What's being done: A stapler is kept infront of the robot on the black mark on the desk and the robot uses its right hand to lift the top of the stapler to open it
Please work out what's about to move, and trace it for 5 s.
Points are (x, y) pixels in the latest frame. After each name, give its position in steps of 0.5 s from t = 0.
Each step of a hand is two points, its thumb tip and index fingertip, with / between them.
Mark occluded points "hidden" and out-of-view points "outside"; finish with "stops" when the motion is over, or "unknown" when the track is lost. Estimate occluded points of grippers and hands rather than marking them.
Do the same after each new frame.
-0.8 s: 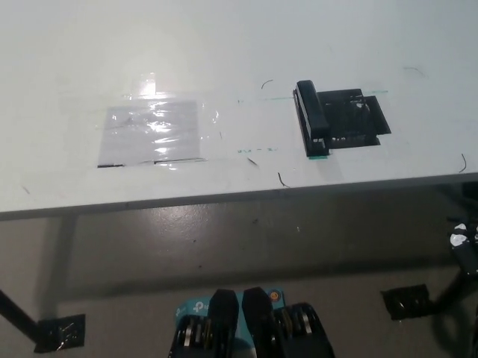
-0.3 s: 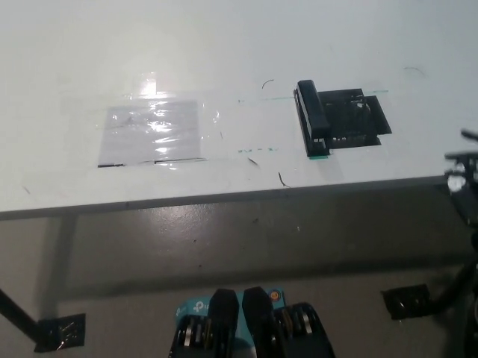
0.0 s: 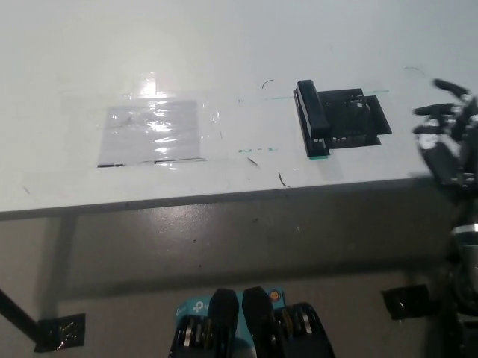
black stapler: (313, 119) (313, 119) (313, 119) (313, 119) (313, 119) (313, 119) (313, 119) (312, 117) (306, 106) (301, 95) (298, 88)
right robot hand: (424, 136)/(434, 82) (356, 159)/(373, 131) (344, 135)/(361, 119) (337, 140)/(356, 128) (343, 150)/(363, 139) (341, 150)/(360, 140) (331, 143)/(351, 135) (322, 126)/(342, 118) (307, 72)/(322, 59) (291, 46)/(306, 32) (289, 34)/(305, 19)

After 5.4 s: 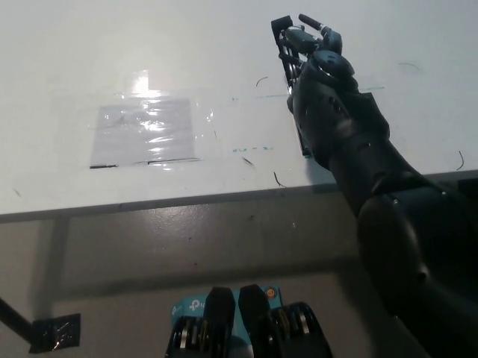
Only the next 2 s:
black stapler: (297, 87) (308, 116) stops
right robot hand: (288, 31)/(300, 16) (281, 0)/(308, 0) (319, 34)/(335, 10) (363, 61)/(373, 24) (416, 149)/(420, 112)

